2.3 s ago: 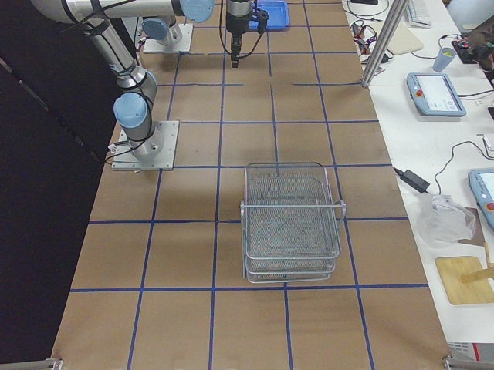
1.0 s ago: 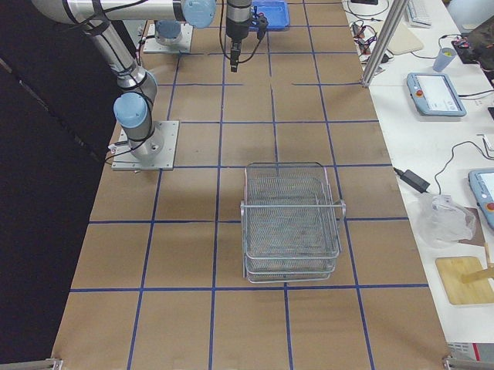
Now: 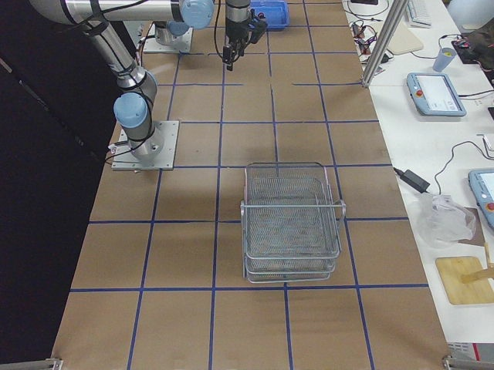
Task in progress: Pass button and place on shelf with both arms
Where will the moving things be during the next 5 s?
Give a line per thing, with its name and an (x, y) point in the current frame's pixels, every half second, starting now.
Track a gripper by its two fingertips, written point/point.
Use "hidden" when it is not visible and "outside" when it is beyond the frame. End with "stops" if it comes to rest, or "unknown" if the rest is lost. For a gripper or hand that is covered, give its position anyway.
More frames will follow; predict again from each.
red push button with blue base: hidden hidden hidden hidden hidden (265, 12) (270, 13) (275, 13) (280, 14) (283, 18) (282, 24)
robot's left gripper: outside outside (275, 7)/(262, 7) (271, 14)/(257, 14) (270, 18)/(257, 18) (267, 19)/(261, 19) (271, 15)/(265, 15) (280, 16)/(273, 16) (287, 18)/(279, 19) (290, 26)/(282, 25) (288, 33)/(279, 32)
robot's right gripper: (241, 57)/(230, 70) (245, 50)/(226, 60) (250, 53)/(230, 61) (248, 57)/(228, 64) (248, 57)/(228, 65) (249, 57)/(229, 65) (257, 57)/(236, 65) (259, 58)/(237, 63) (263, 51)/(239, 56) (267, 46)/(243, 49) (281, 45)/(257, 47)

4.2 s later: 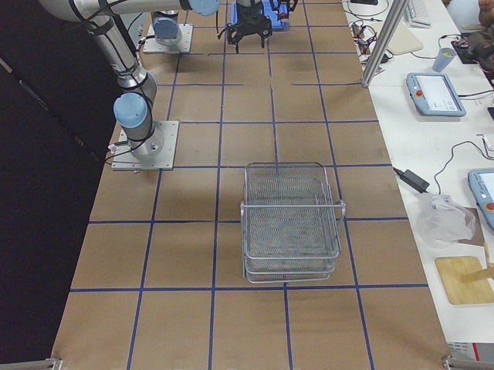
red push button with blue base: (283, 15) (282, 21) (281, 27) (280, 30) (278, 32) (277, 31) (276, 31) stops
robot's left gripper: (288, 21)/(280, 21) (289, 31)/(281, 30) (286, 32)/(277, 32) (282, 30)/(273, 29) (281, 31)/(272, 30) (281, 30)/(271, 30) (281, 30)/(271, 30) (280, 30)/(271, 30) stops
robot's right gripper: (262, 48)/(239, 52) (275, 46)/(251, 48) (282, 45)/(259, 46) (288, 44)/(264, 44) (289, 38)/(266, 39) (285, 36)/(263, 36) (284, 34)/(262, 34) (282, 34)/(260, 34) (278, 35)/(264, 36) stops

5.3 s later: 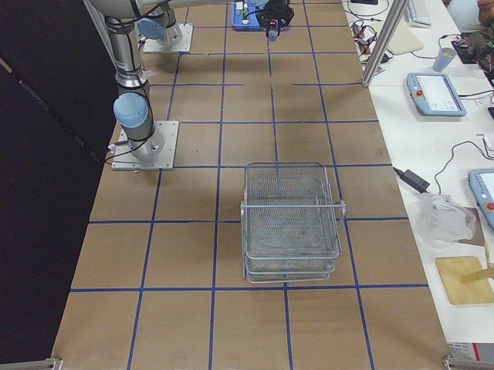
red push button with blue base: (272, 33) (278, 44) (284, 56) (289, 73) (291, 107) (293, 142) (295, 170) (294, 178) stops
robot's left gripper: (278, 28)/(267, 28) (286, 21)/(264, 21) (282, 3)/(263, 6) outside outside outside outside stops
robot's right gripper: (278, 36)/(268, 36) (278, 36)/(268, 36) (286, 47)/(275, 48) (294, 74)/(284, 77) (294, 111)/(285, 117) (298, 154)/(291, 162) (301, 171)/(295, 179) (303, 169)/(291, 185) (293, 132)/(281, 150) (279, 72)/(274, 89) (253, 52)/(250, 66)

